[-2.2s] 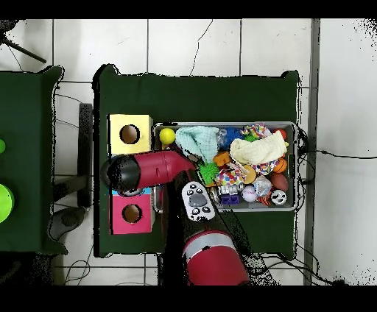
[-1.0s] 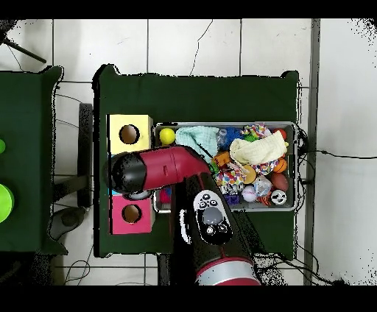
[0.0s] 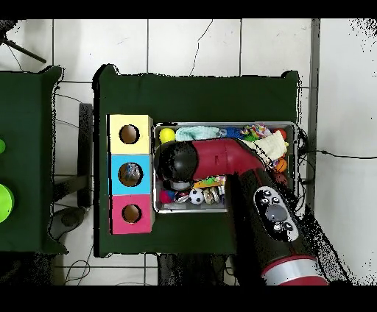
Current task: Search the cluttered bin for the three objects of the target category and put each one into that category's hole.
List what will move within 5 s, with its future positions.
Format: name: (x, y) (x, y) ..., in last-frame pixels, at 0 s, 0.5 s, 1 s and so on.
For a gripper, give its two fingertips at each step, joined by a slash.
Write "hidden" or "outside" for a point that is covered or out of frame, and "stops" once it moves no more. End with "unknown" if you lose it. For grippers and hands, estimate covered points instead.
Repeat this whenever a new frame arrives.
gripper: (180, 172)/(180, 172) (196, 174)/(196, 174) (189, 174)/(189, 174) (179, 166)/(179, 166) (189, 152)/(189, 152) (201, 146)/(201, 146) (214, 152)/(214, 152) (227, 156)/(227, 156) (230, 156)/(230, 156) (224, 154)/(224, 154) (216, 151)/(216, 151)

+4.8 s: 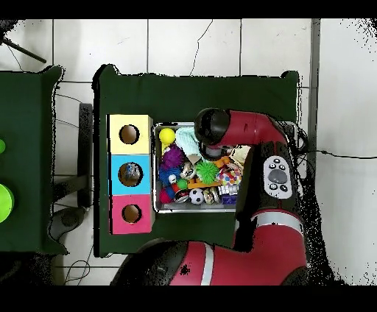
gripper: (219, 152)/(219, 152) (214, 146)/(214, 146) (215, 138)/(215, 138) (215, 134)/(215, 134) (214, 134)/(214, 134) (215, 133)/(215, 133) (217, 134)/(217, 134) (223, 134)/(223, 134) (232, 136)/(232, 136) (231, 138)/(242, 139) (230, 143)/(242, 144)

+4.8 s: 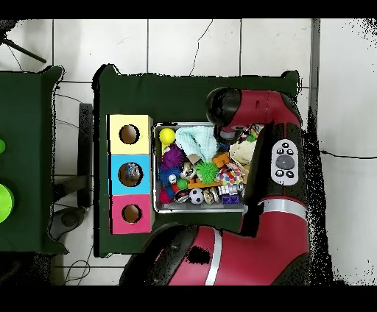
gripper: (230, 139)/(242, 140) (230, 150)/(242, 151) (228, 154)/(240, 155) (226, 158)/(238, 160) (224, 167)/(236, 169) (224, 155)/(236, 158) (220, 155)/(232, 159) (224, 153)/(236, 158) (223, 151)/(235, 155) (219, 148)/(231, 153) (206, 148)/(217, 152)

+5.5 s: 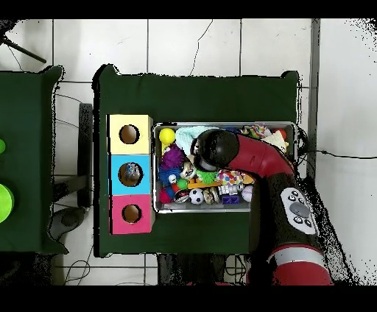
gripper: (201, 149)/(212, 153) (200, 147)/(210, 150) (203, 137)/(214, 141) (209, 127)/(220, 131) (218, 126)/(229, 129) (226, 127)/(237, 130) (228, 135)/(240, 139) (225, 146)/(237, 149) (220, 150)/(231, 153) (206, 146)/(218, 148) (200, 139)/(211, 141)

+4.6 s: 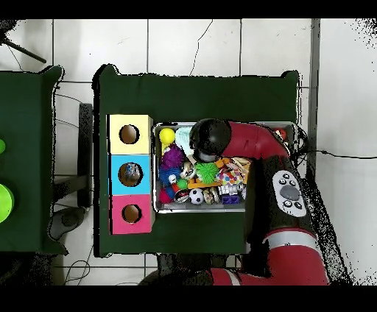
gripper: (202, 144)/(214, 145) (202, 136)/(213, 138) (210, 135)/(220, 137) (216, 131)/(227, 134) (219, 135)/(230, 137) (224, 136)/(236, 137) (225, 138)/(237, 139) (224, 139)/(235, 140) (223, 141)/(234, 142) (221, 141)/(232, 142) (224, 141)/(224, 141)

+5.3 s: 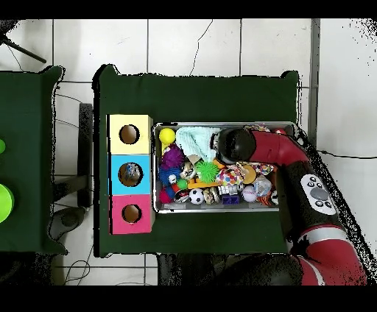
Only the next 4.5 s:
light blue cloth: (199, 142) (199, 142) (199, 144) (199, 146) (199, 150) (199, 156) (199, 165) (195, 172) (190, 174) (184, 174)
clear plastic bottle: hidden hidden hidden hidden hidden hidden hidden hidden (199, 190) (188, 188)
gripper: (223, 142)/(223, 142) (222, 144)/(222, 144) (226, 146)/(226, 146) (225, 150)/(225, 150) (220, 161)/(220, 161) (219, 172)/(219, 172) (222, 184)/(222, 184) (214, 194)/(214, 194) (207, 197)/(207, 197) (193, 195)/(193, 195)

